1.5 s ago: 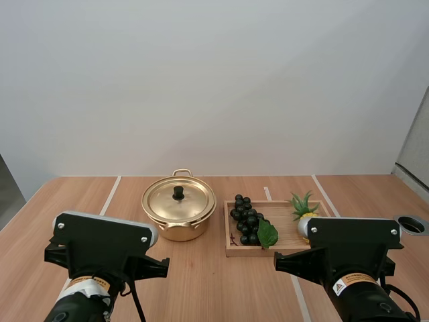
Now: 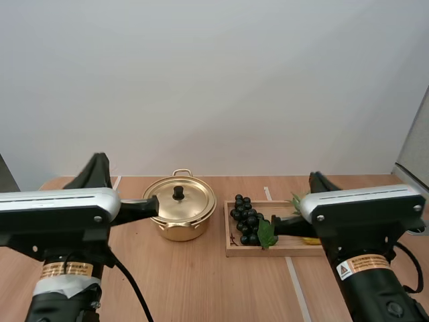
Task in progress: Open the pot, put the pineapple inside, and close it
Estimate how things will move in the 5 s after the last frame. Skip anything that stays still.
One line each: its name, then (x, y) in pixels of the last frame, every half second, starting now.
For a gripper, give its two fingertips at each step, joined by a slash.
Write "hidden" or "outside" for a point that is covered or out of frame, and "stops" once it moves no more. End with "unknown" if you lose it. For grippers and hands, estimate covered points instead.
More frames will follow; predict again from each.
robot's left gripper: (99, 156)/(99, 156) outside outside outside outside (138, 75)/(138, 75) (153, 103)/(153, 103) (165, 150)/(165, 150) (169, 179)/(175, 180) (169, 171)/(192, 177) (172, 177)/(193, 189)
robot's right gripper: (316, 175)/(316, 175) outside outside outside (361, 34)/(361, 34) (339, 87)/(339, 87) (333, 117)/(333, 117) (328, 155)/(328, 155) (327, 157)/(327, 157) (324, 168)/(324, 168) (322, 181)/(322, 181)

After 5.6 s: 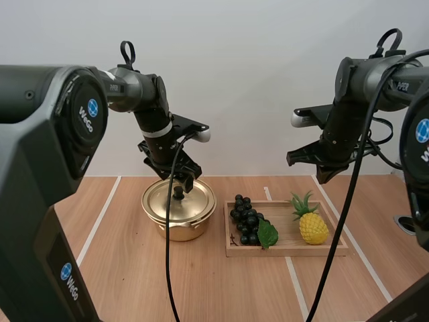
gold pot lid with black knob: (178, 199) (178, 199) (181, 200) (182, 199) (178, 139) (172, 92) (167, 75) (161, 59) stops
robot's left gripper: (168, 178)/(190, 190) (169, 187)/(190, 198) (170, 190)/(191, 202) (179, 194)/(187, 198) (177, 140)/(186, 145) (159, 50)/(171, 59) (153, 45)/(166, 55) (153, 49)/(165, 58) stops
robot's right gripper: (321, 180)/(322, 180) (321, 179)/(321, 179) (321, 179)/(321, 179) (320, 178)/(320, 178) (317, 181)/(317, 181) (300, 191)/(328, 189) (298, 215)/(330, 213) (296, 222)/(327, 219) (296, 226)/(326, 223) (296, 236)/(325, 232) (298, 236)/(323, 232)

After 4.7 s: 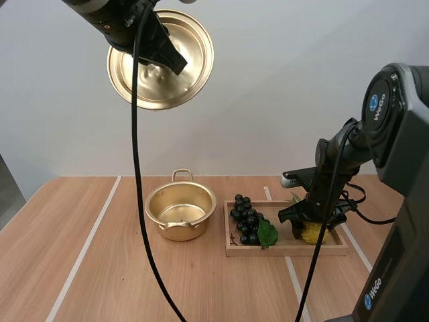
gold pot lid with black knob: (161, 59) (161, 59) (151, 6) hidden hidden hidden hidden hidden hidden hidden hidden
yellow toy pineapple: (310, 222) (312, 223) (315, 187) (268, 139) (221, 92) (193, 150) (187, 183) (185, 194) (185, 200) (184, 206) (184, 208)
robot's left gripper: (153, 49)/(165, 59) (153, 49)/(165, 59) outside outside outside outside outside outside outside stops
robot's right gripper: (296, 236)/(325, 232) (298, 236)/(323, 232) (301, 198)/(327, 194) (285, 146)/(312, 141) (203, 111)/(229, 104) (181, 176)/(202, 166) (176, 201)/(195, 191) (176, 215)/(195, 205) (176, 226)/(196, 217) (178, 229)/(197, 219) (178, 228)/(199, 216)

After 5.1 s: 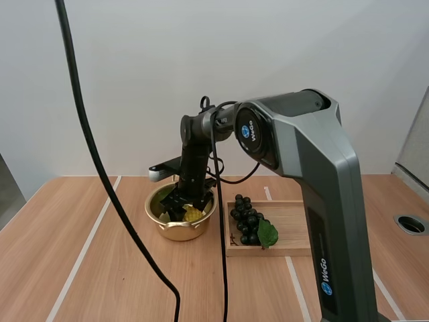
gold pot lid with black knob: hidden hidden hidden hidden hidden hidden (176, 171) (178, 188) (179, 196) stops
robot's left gripper: outside outside outside outside outside (159, 56)/(171, 63) (173, 163)/(182, 167) (176, 182)/(184, 185) (177, 191)/(186, 195) stops
robot's right gripper: (178, 228)/(199, 216) (180, 216)/(201, 203) (171, 145)/(195, 131) (260, 50)/(296, 38) (352, 40)/(352, 40) (332, 117)/(332, 117) (322, 148)/(322, 148) (318, 155)/(318, 155) (316, 156)/(317, 156) (315, 164)/(315, 164) (315, 164)/(315, 164)

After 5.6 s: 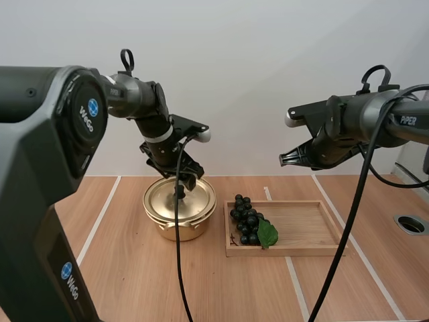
robot's left gripper: (171, 177)/(194, 189) (153, 65)/(183, 83) outside outside (66, 65)/(66, 65) (107, 146)/(107, 146) (127, 203)/(127, 203) (132, 230)/(132, 230) (137, 228)/(137, 228) (137, 228)/(137, 228) (126, 238)/(126, 238)
robot's right gripper: (315, 164)/(315, 164) (316, 153)/(317, 153) (342, 83)/(342, 83) (382, 45)/(382, 45) (391, 59)/(391, 58) (342, 144)/(342, 144) (323, 199)/(323, 199) (316, 242)/(317, 242) (313, 247)/(313, 247) stops

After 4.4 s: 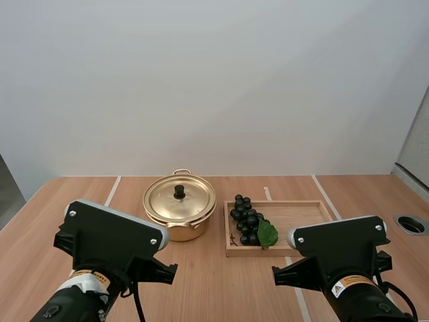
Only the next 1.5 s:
robot's left gripper: (137, 228)/(137, 228) (132, 233)/(132, 233) (122, 242)/(122, 242) (123, 225)/(123, 225)

